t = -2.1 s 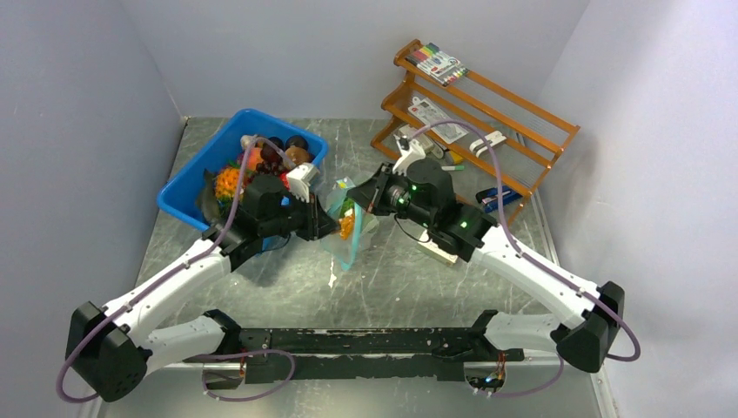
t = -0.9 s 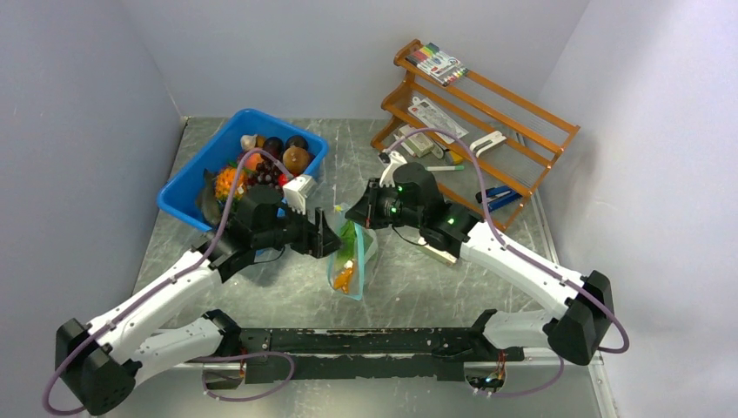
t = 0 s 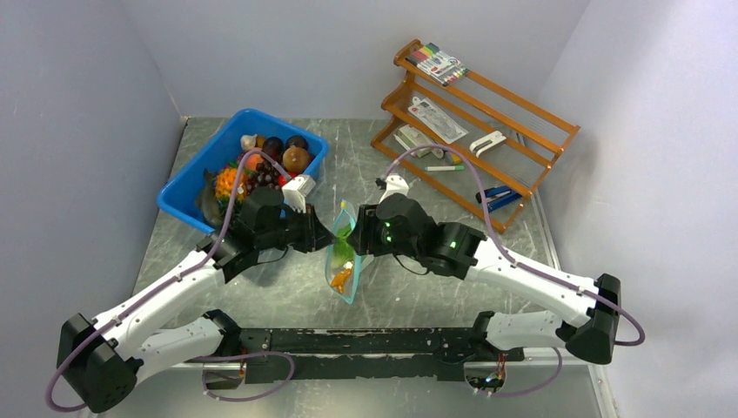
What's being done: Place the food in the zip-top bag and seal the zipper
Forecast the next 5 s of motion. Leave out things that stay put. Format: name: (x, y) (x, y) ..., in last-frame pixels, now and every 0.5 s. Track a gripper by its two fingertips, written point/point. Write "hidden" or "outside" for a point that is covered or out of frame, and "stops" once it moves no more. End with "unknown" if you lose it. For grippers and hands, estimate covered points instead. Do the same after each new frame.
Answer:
clear zip-top bag with teal zipper: (347, 253) (346, 251) (345, 248) (349, 241) (354, 239) (352, 242) (367, 248) (363, 249) stops
green leafy vegetable: (344, 244) (346, 241) (347, 238) (351, 234) (361, 229) (359, 234) (377, 252) (374, 252) stops
orange food piece: (341, 277) (340, 276) (338, 273) (334, 253) (346, 251) (342, 255) (361, 257) (357, 261) stops
robot's left gripper: (334, 238)/(336, 238) (334, 238)/(336, 239) (333, 235)/(334, 235) (326, 214)/(328, 214) (321, 206)/(322, 206) (315, 203)/(330, 205) (293, 176)/(321, 178) (268, 159)/(302, 158) (278, 142)/(307, 142) (284, 153)/(310, 152) (289, 157)/(307, 157)
robot's right gripper: (349, 238)/(365, 235) (352, 255)/(372, 253) (356, 253)/(358, 253) (367, 238)/(369, 238) (373, 227)/(375, 226) (372, 233)/(374, 233) (380, 237)/(382, 236) (378, 239)/(380, 238) (376, 240)/(377, 239) stops

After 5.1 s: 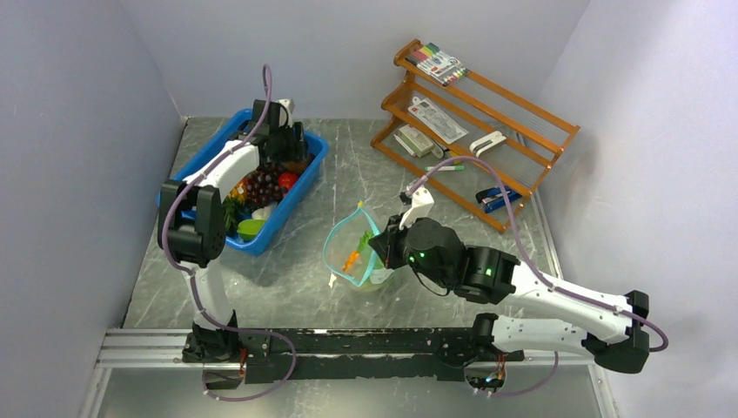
clear zip-top bag with teal zipper: (359, 249) (359, 251) (358, 251) (355, 251) (350, 250) (344, 251) (345, 253) (342, 252) (345, 252) (351, 253) (353, 253)
brown round fruit: (295, 159) (296, 155) (302, 178) (315, 219) (327, 240) (335, 239) (334, 245) (332, 248) (333, 248) (340, 248) (342, 248)
green leafy vegetable: (369, 253) (369, 253) (368, 254) (366, 257) (361, 261) (354, 264) (355, 267) (353, 259) (357, 252) (362, 252) (364, 253)
orange food piece: (352, 261) (349, 261) (348, 262) (346, 261) (338, 261) (331, 262) (330, 265) (328, 266) (331, 265) (339, 265) (342, 267)
robot's left gripper: (289, 157)/(306, 157) (284, 151)/(302, 150) (292, 169)/(308, 171) (311, 215)/(316, 223) (328, 229)/(331, 236) (332, 228)/(342, 235) (329, 233)/(343, 242) (323, 220)/(341, 232) (297, 193)/(319, 198) (268, 161)/(298, 162) (281, 141)/(311, 143)
robot's right gripper: (371, 239)/(372, 239) (373, 239)/(374, 239) (370, 240)/(372, 240) (362, 239)/(364, 239) (354, 239)/(356, 238) (349, 238)/(351, 238) (348, 239)/(349, 238) (349, 241)/(350, 241) (357, 242)/(358, 242) (362, 241)/(363, 240) (363, 242)/(365, 241)

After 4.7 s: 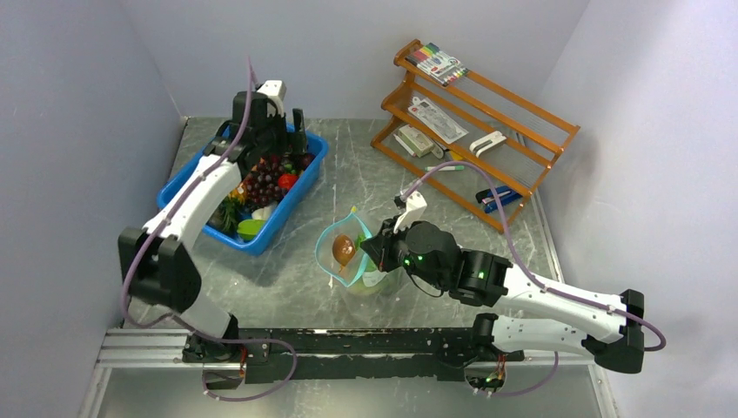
clear zip-top bag with teal zipper: (354, 254) (353, 253) (354, 252) (353, 252) (350, 252) (349, 254) (346, 254) (337, 250) (322, 251) (312, 255) (315, 252)
brown round fruit: (343, 248) (341, 248) (342, 246) (341, 245) (340, 246) (338, 250) (334, 251) (324, 247) (309, 251) (296, 256) (294, 253)
dark purple round fruit: (296, 146) (296, 146) (296, 146) (296, 146) (295, 146) (291, 151) (297, 176) (307, 209) (308, 229) (301, 236) (300, 236)
green leafy vegetable: (366, 254) (363, 253) (364, 252) (363, 252) (361, 251) (359, 253) (357, 257) (347, 249) (332, 254) (323, 267) (326, 263)
orange food piece: (344, 267) (340, 267) (341, 263) (340, 262) (338, 264) (336, 267) hidden (316, 260) hidden hidden hidden
robot's left gripper: (274, 139)/(306, 141) (284, 147)/(312, 150) (281, 146)/(306, 149) (287, 145)/(307, 147) (290, 145)/(307, 147) (286, 154)/(303, 156) (287, 174)/(303, 176) (299, 204)/(308, 212) (305, 228)/(312, 235) (306, 236)/(316, 240) (301, 235)/(314, 239)
robot's right gripper: (362, 242)/(364, 242) (364, 241)/(366, 240) (366, 238)/(368, 237) (364, 237)/(366, 236) (364, 237)/(365, 237) (361, 241)/(362, 240) (357, 239)/(359, 239) (345, 232)/(346, 232) (327, 230)/(329, 229) (310, 230)/(311, 229) (312, 230)/(313, 229)

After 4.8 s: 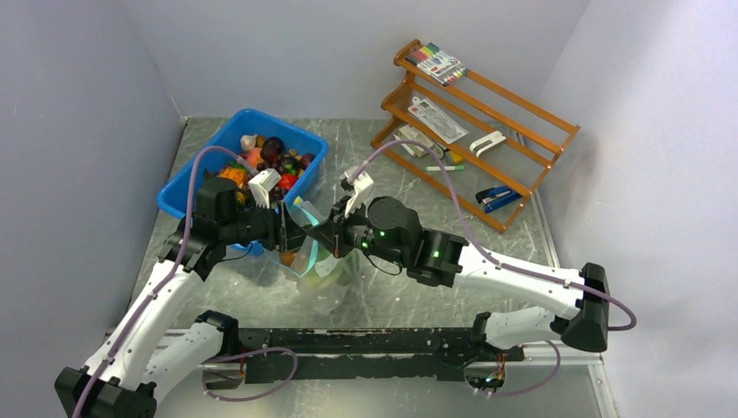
clear zip-top bag with teal zipper: (312, 253) (320, 249) (331, 248) (342, 252) (345, 255) (343, 256) (344, 256) (346, 256) stops
brown round fruit: (292, 254) (300, 250) (312, 249) (326, 252) (328, 256) (327, 257) (328, 257) (329, 257) (330, 256) (332, 258) (332, 263)
dark purple round fruit: (296, 238) (309, 234) (323, 233) (337, 236) (341, 241) (340, 242) (341, 242) (342, 242) (342, 242) (344, 244) (344, 249)
green leafy vegetable: (323, 264) (331, 260) (342, 257) (355, 260) (358, 263) (357, 264) (358, 264) (359, 264) (360, 264) stops
robot's left gripper: (303, 235)/(314, 239) (299, 231)/(315, 238) (291, 209)/(310, 219) (265, 198)/(289, 200) (257, 174)/(279, 173) (250, 146)/(271, 143) (259, 146)/(281, 145) (260, 152)/(281, 151) (264, 154)/(278, 153) (264, 151)/(277, 151) (262, 148)/(275, 148)
robot's right gripper: (309, 230)/(310, 229) (318, 229)/(320, 228) (337, 225)/(338, 224) (354, 230)/(356, 229) (355, 236)/(357, 235) (356, 235)/(358, 234) (355, 236)/(356, 235) (357, 235)/(358, 234) (357, 236)/(359, 236) (360, 236)/(361, 235) (358, 242)/(360, 241)

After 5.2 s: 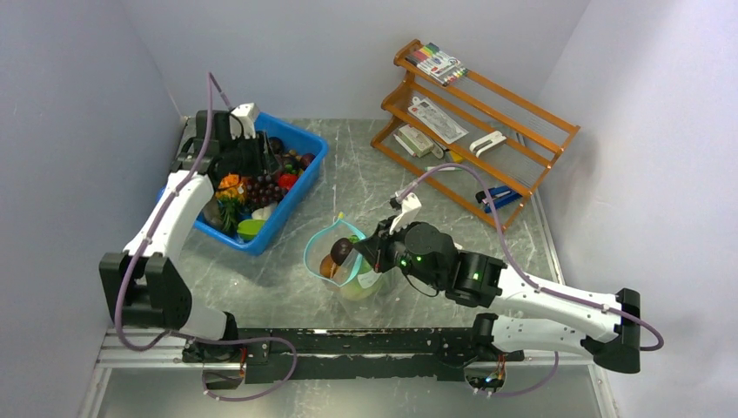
clear zip-top bag with teal zipper: (347, 261) (348, 259) (346, 258) (341, 258) (347, 257) (342, 264) (332, 273) (329, 277) (331, 277) (338, 273) (348, 254)
brown round fruit: (330, 266) (332, 261) (330, 259) (324, 261) (331, 261) (328, 271) (320, 283) (319, 290) (322, 291) (326, 286) (330, 261)
dark purple round fruit: (341, 251) (344, 247) (341, 245) (337, 246) (342, 245) (336, 254) (325, 265) (322, 271) (325, 272) (331, 267) (338, 243)
dark red fruit: (270, 164) (294, 210) (316, 242) (323, 246) (324, 254) (318, 270) (310, 288) (309, 297) (314, 298) (318, 291) (319, 261)
green leafy vegetable: (360, 271) (361, 269) (359, 267) (353, 270) (359, 268) (350, 266) (336, 263) (330, 261) (331, 259) (338, 258) (356, 249)
orange food piece: (333, 271) (336, 267) (332, 263) (326, 267) hidden hidden (323, 293) (326, 294) (331, 295) (335, 289) (334, 264)
robot's left gripper: (267, 166)/(279, 166) (288, 205)/(296, 209) (311, 237)/(316, 242) (320, 243)/(326, 248) (317, 251)/(326, 254) (314, 248)/(333, 256) (301, 229)/(318, 245) (295, 241)/(312, 261) (303, 252)/(302, 292) (304, 248)/(303, 289) (300, 214)/(316, 236)
robot's right gripper: (356, 243)/(357, 242) (358, 240)/(360, 239) (355, 238)/(357, 238) (349, 240)/(350, 240) (348, 237)/(350, 237) (342, 240)/(343, 239) (340, 247)/(341, 246) (327, 263)/(327, 261) (334, 256)/(334, 254) (345, 257)/(345, 255) (351, 230)/(352, 229)

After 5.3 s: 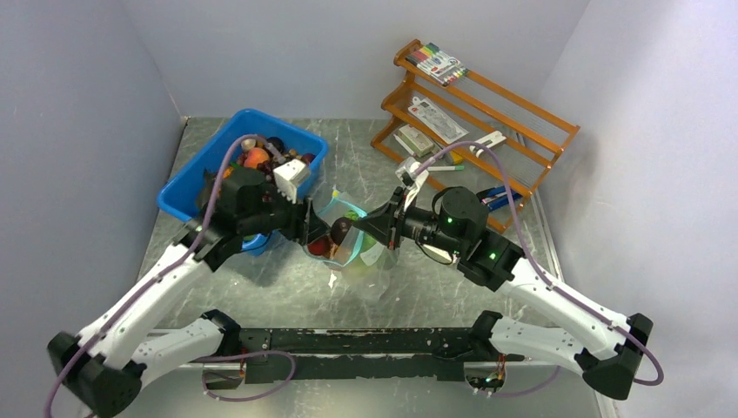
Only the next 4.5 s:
clear zip-top bag with teal zipper: (353, 244) (353, 257) (346, 257) (351, 253) (357, 251) stops
brown round fruit: (332, 247) (337, 266) (339, 266) (344, 265) (346, 266) (346, 262) (343, 255) (343, 254) (343, 257) (343, 261)
dark purple round fruit: (341, 230) (345, 242) (347, 247) (351, 245) (356, 247) (358, 245) (358, 241) (357, 241) (356, 246) (355, 249)
dark red fruit: (319, 245) (322, 253) (325, 263) (331, 262) (335, 260) (336, 254) (335, 246) (334, 246) (333, 251) (334, 255)
green leafy vegetable: (366, 244) (364, 262) (358, 248) (363, 245) (373, 247) stops
orange food piece: (333, 251) hidden hidden hidden (344, 271) (342, 267) (339, 260) (338, 260) (337, 264) hidden
robot's left gripper: (316, 217)/(330, 228) (338, 221)/(339, 222) (343, 230)/(344, 232) (346, 233)/(346, 235) (350, 228)/(350, 229) (356, 212)/(357, 214) (362, 209)/(362, 211) (360, 216)/(360, 218) stops
robot's right gripper: (354, 221)/(355, 220) (352, 237)/(353, 236) (352, 250)/(355, 245) (343, 243)/(355, 214) (357, 231)/(368, 211) (389, 189)/(406, 177) (376, 226)/(383, 210) (372, 226)/(373, 218) (365, 230)/(365, 212) (360, 226)/(359, 224)

